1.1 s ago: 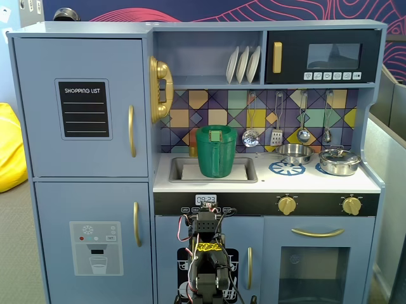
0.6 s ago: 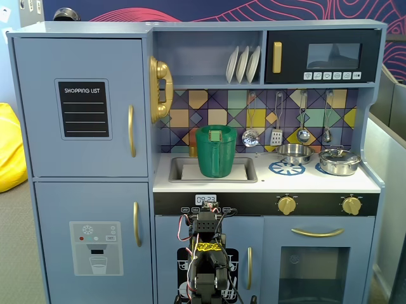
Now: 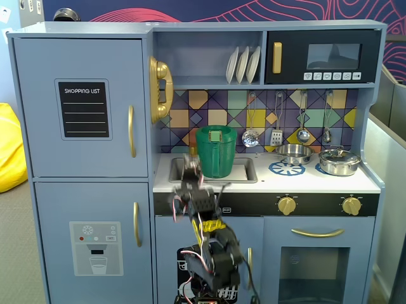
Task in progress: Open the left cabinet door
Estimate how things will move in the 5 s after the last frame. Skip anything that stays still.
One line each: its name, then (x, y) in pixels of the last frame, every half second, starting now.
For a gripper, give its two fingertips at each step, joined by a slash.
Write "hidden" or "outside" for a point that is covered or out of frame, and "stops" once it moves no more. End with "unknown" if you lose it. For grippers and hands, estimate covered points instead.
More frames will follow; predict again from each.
blue cabinet door with shopping list: (84, 109) (84, 109) (84, 109) (84, 109) (84, 110) (81, 112) (79, 113) (79, 114) (77, 114) (63, 119) (57, 120)
gripper: (186, 204)/(181, 204) (161, 137)/(152, 139) (147, 129)/(132, 134) (137, 131)/(119, 137) (124, 134)/(108, 141) (116, 135)/(103, 143) (139, 136)/(127, 143) (165, 136)/(154, 140) (143, 140)/(135, 144) (109, 148)/(101, 154) (143, 155)/(136, 158)

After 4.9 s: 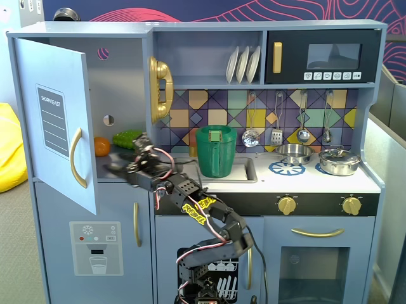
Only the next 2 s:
gripper: (122, 152)/(115, 157) (199, 189)/(194, 190) (216, 238)/(215, 237) (218, 268)/(218, 268) (214, 270)/(214, 270)

